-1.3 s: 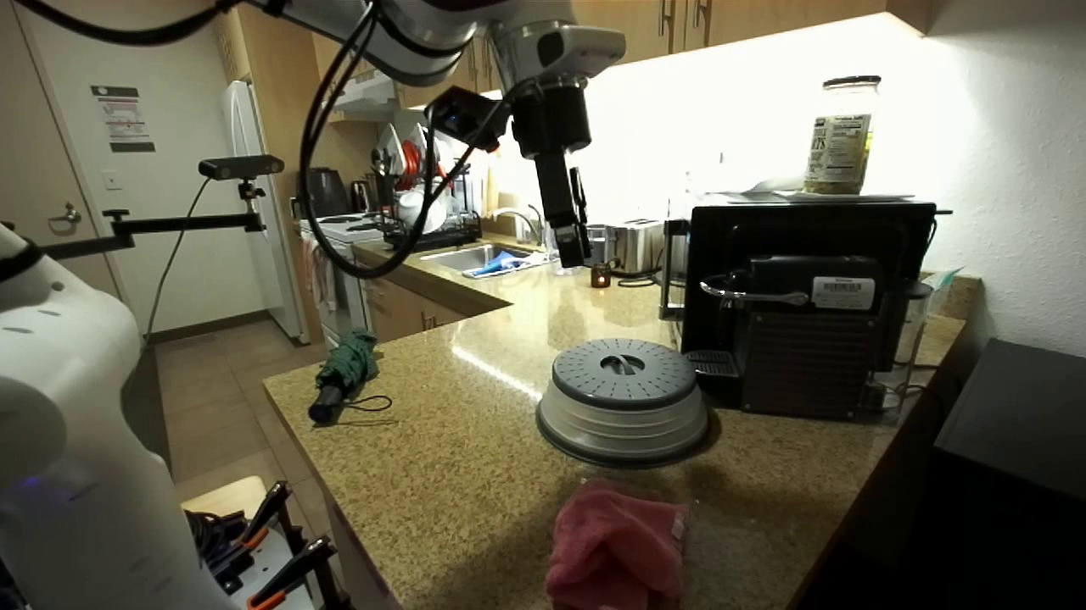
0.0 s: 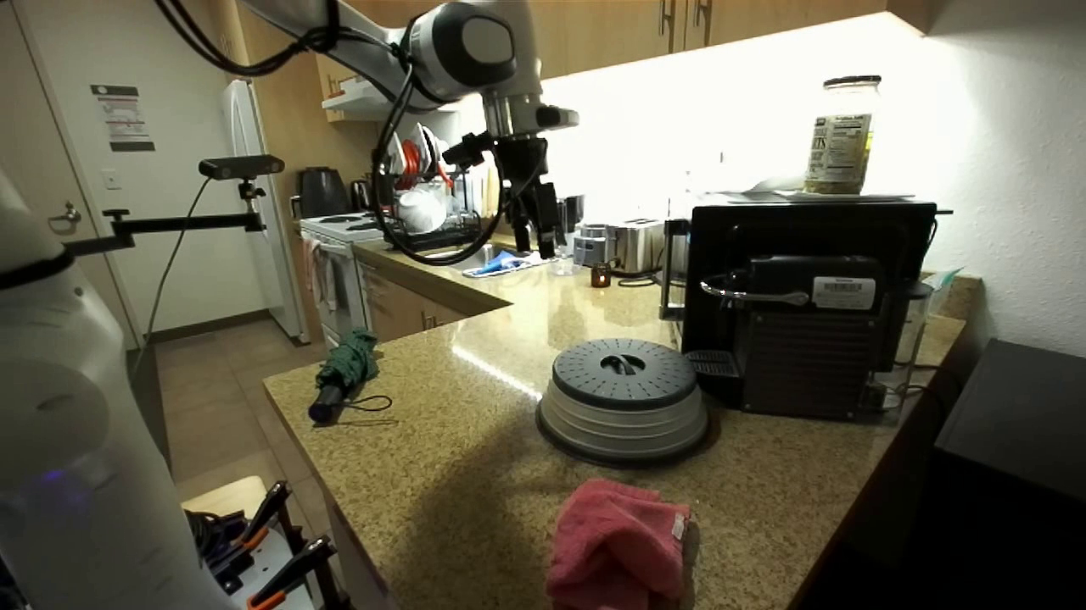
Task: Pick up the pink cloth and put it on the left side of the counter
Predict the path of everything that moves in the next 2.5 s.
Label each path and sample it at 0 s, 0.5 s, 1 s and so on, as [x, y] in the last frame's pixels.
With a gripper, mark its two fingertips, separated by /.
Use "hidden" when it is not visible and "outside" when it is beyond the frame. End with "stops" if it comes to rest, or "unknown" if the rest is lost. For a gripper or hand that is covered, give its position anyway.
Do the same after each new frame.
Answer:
gripper: [547, 258]/[525, 253] [543, 261]/[508, 255] [546, 271]/[506, 265] [558, 262]/[518, 256] [563, 251]/[523, 246] unknown

